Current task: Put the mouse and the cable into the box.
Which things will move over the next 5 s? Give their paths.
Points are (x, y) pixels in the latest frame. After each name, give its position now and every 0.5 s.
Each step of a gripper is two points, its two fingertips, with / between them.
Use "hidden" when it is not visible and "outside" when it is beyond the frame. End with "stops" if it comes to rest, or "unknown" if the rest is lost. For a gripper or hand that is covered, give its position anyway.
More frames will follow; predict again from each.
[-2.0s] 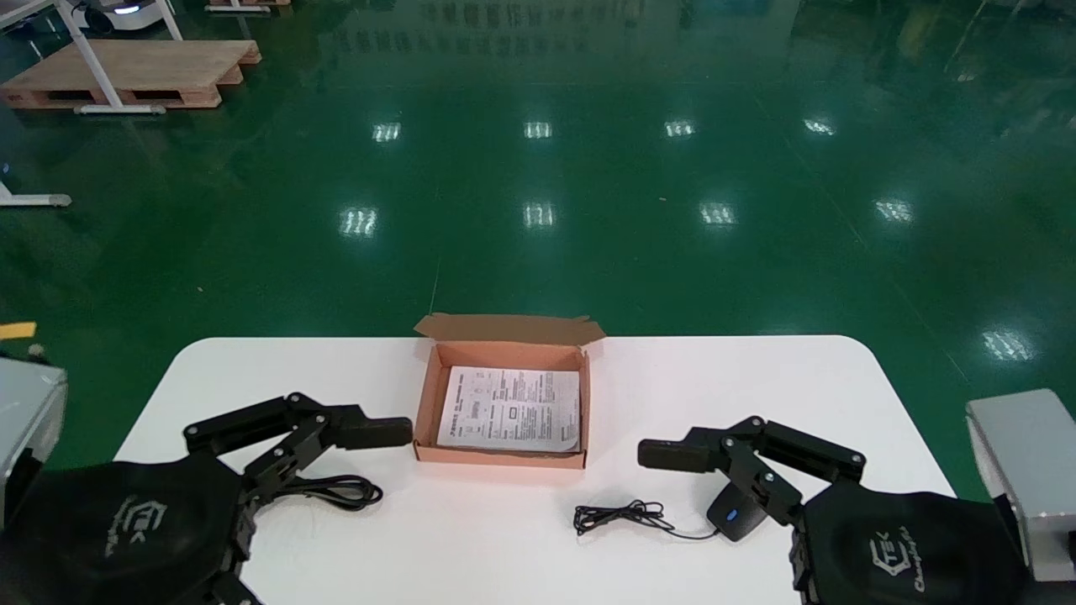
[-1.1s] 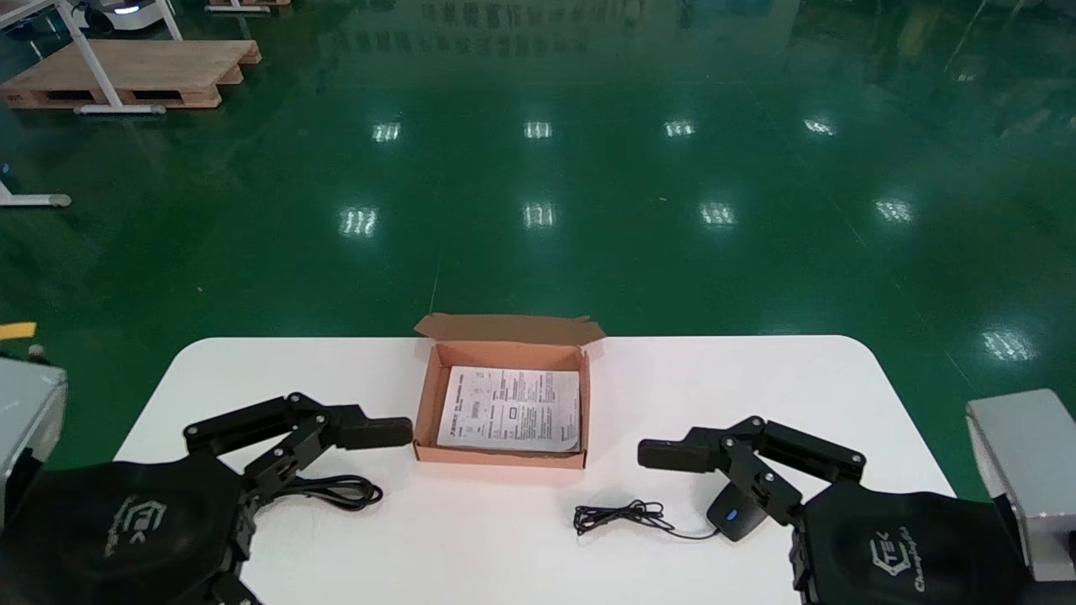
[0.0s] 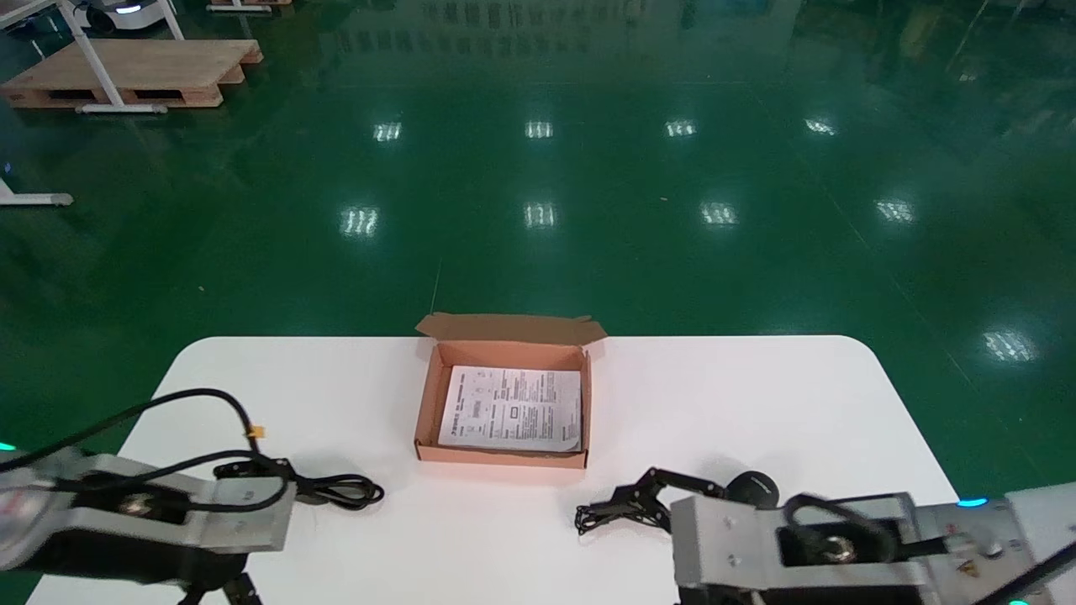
robot's left gripper: outside/(306, 528) (277, 579)/(297, 498) (287, 528)/(298, 462) (301, 520)/(310, 456) (301, 524)/(310, 460) (301, 524)/(310, 460) (301, 524)/(310, 460) (302, 521)/(310, 463) (307, 511)/(312, 472) (310, 499)/(312, 484) (291, 475)/(292, 468)
robot's right gripper: outside/(612, 534) outside/(606, 551) outside/(598, 526) outside/(600, 521) (616, 593)/(618, 512) (617, 545)/(622, 479) (620, 532)/(627, 469) (619, 530)/(625, 472) (617, 521)/(621, 482) (617, 509)/(618, 495) (669, 482)/(670, 477)

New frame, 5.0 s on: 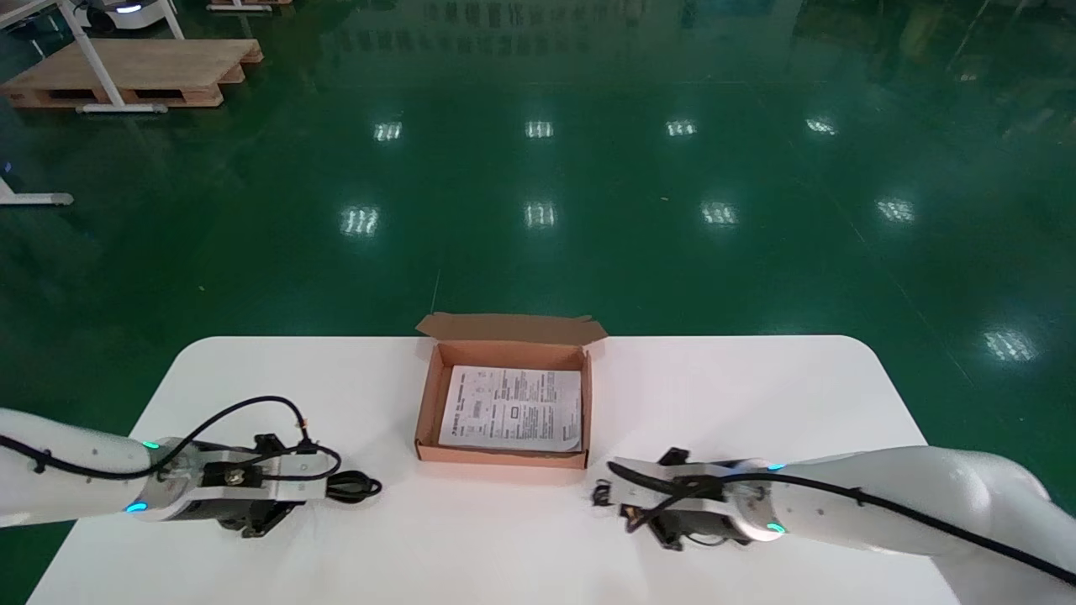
black wired mouse: hidden (713, 262) (717, 260) (724, 255) (750, 278) (790, 317) (803, 338) (776, 330) (723, 306) (623, 323) (539, 398)
black bundled power cable: (303, 484) (426, 381) (487, 350) (507, 368) (514, 376) (513, 377) (517, 388) (526, 413) (534, 432) stops
robot's left gripper: (291, 475)/(292, 468) (408, 365)/(408, 358) (490, 359)/(490, 352) (504, 364)/(506, 358) (521, 361)/(523, 356) (520, 364)/(523, 355) (516, 371)/(525, 344) (483, 373)/(495, 328) (381, 317)/(382, 263) (349, 299)/(347, 243) (349, 299)/(346, 244)
robot's right gripper: (669, 482)/(670, 477) (764, 297)/(766, 293) (782, 213)/(785, 208) (780, 216)/(783, 211) (780, 216)/(783, 211) (780, 216)/(783, 211) (780, 216)/(783, 211) (778, 215)/(781, 211) (708, 212)/(710, 207) (537, 251)/(538, 246) (490, 359)/(490, 353)

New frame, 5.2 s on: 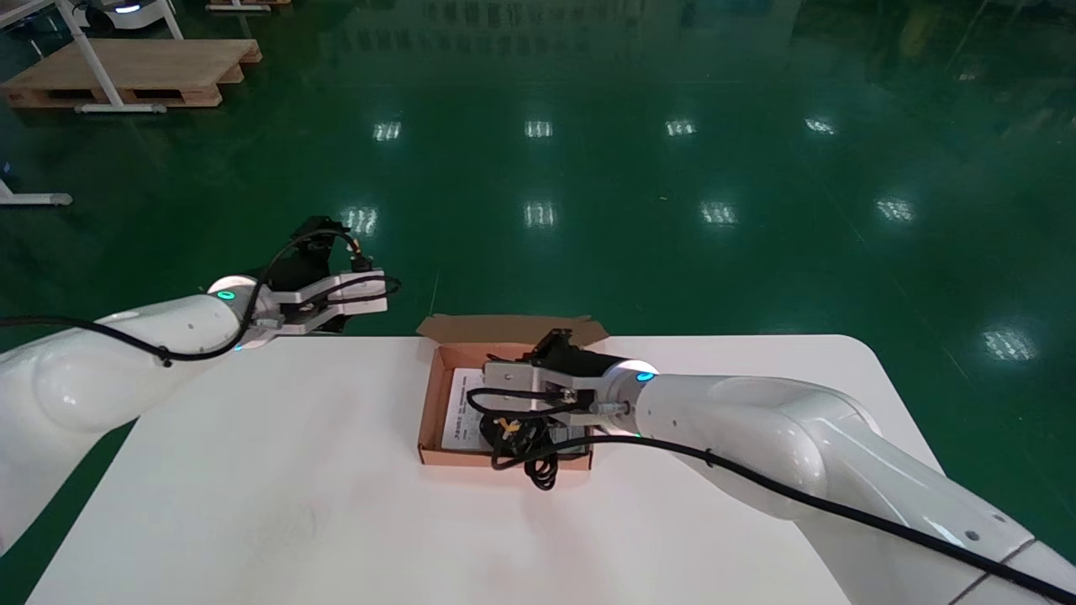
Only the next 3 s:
robot's left gripper: (348, 299)/(346, 244) (349, 301)/(346, 245) (373, 345)/(359, 289) (416, 390)/(390, 334) (443, 418)/(413, 353) (427, 502)/(411, 397) outside/(388, 472)
robot's right gripper: (522, 370)/(522, 365) (539, 375)/(540, 365) (549, 422)/(554, 393) (553, 486)/(573, 431) (560, 518)/(588, 445) (601, 564)/(622, 455) outside/(666, 483)

